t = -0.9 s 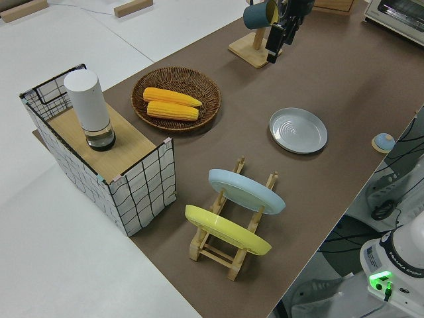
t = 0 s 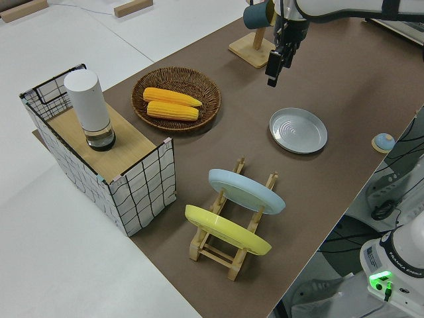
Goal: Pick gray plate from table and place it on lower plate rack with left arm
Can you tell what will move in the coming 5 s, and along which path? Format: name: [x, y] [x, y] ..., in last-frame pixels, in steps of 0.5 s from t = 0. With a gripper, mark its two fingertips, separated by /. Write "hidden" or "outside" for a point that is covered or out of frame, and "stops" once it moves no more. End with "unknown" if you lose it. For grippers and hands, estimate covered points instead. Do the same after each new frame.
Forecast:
gray plate: [298, 131] [298, 131] [298, 131] [298, 131] [298, 131] [298, 130] [293, 129] [285, 129] [277, 128] [271, 134] [266, 140]
robot gripper: [272, 85]/[287, 67] [274, 107]/[288, 89] [276, 128]/[289, 110] [278, 148]/[290, 131] [280, 154]/[290, 137] [283, 149]/[287, 143] [281, 144]/[283, 141] [276, 139]/[277, 136] [271, 134]/[272, 131] [269, 133]/[269, 130] [268, 133]/[268, 129]

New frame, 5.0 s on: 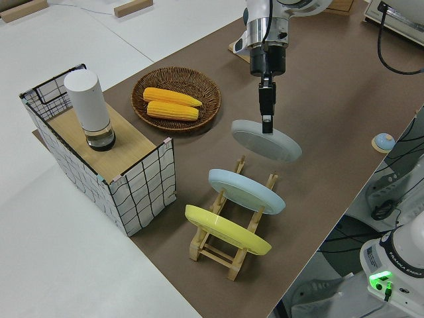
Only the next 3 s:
gray plate: [266, 140] [259, 152] [259, 156] [260, 159] stops
robot gripper: [268, 133]/[268, 129] [261, 141]/[262, 135] [264, 133]/[266, 123] [268, 123]/[270, 111] [272, 113]/[274, 98] [267, 84]/[278, 71] [263, 59]/[282, 48]

